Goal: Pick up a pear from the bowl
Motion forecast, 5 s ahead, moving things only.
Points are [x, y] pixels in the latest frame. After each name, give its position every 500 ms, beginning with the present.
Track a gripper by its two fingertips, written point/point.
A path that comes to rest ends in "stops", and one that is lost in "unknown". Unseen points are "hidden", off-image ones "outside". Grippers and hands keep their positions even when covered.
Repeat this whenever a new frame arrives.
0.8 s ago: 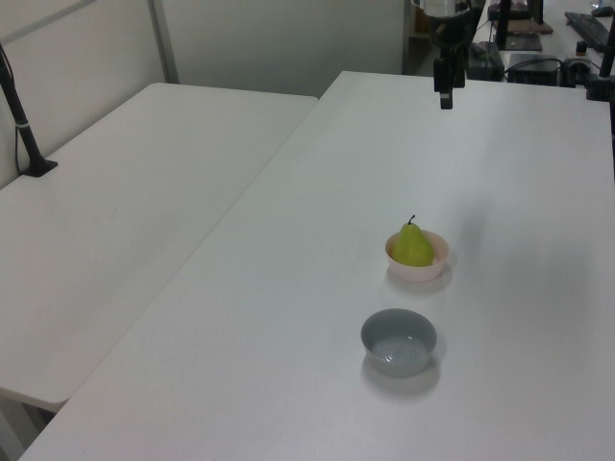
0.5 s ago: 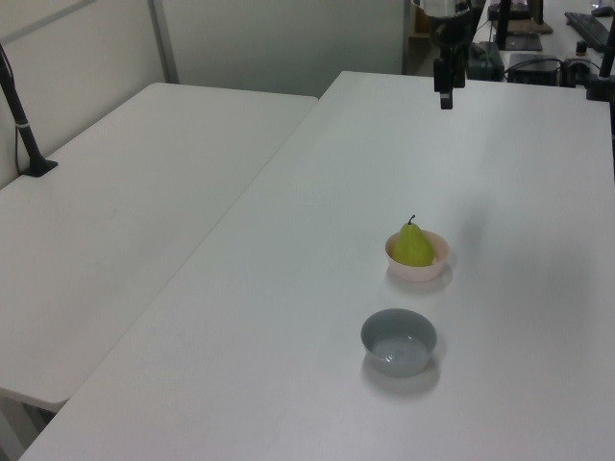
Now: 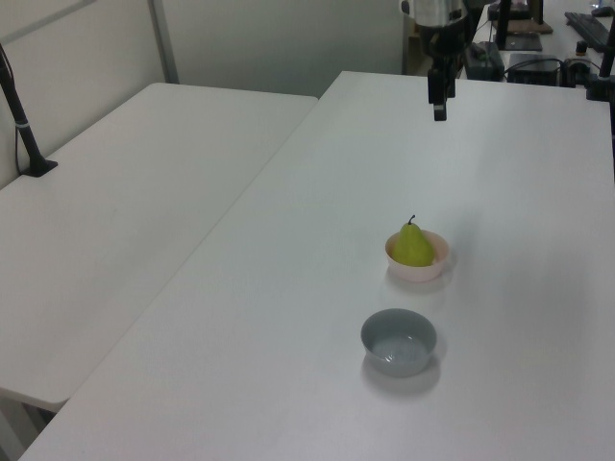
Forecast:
green pear: [412, 248] [412, 248] [412, 248] [412, 248] [411, 246] [414, 197] [423, 158] [441, 125] [437, 148] [433, 172] [432, 185]
gripper: [449, 100]/[441, 122] [433, 135]/[434, 160] [418, 184]/[421, 210] [416, 226]/[421, 254] [413, 242]/[419, 264] [412, 190]/[418, 210] [426, 150]/[430, 166] [446, 121]/[446, 134] [438, 149]/[438, 162] [437, 163]/[437, 178] [437, 159]/[437, 177]

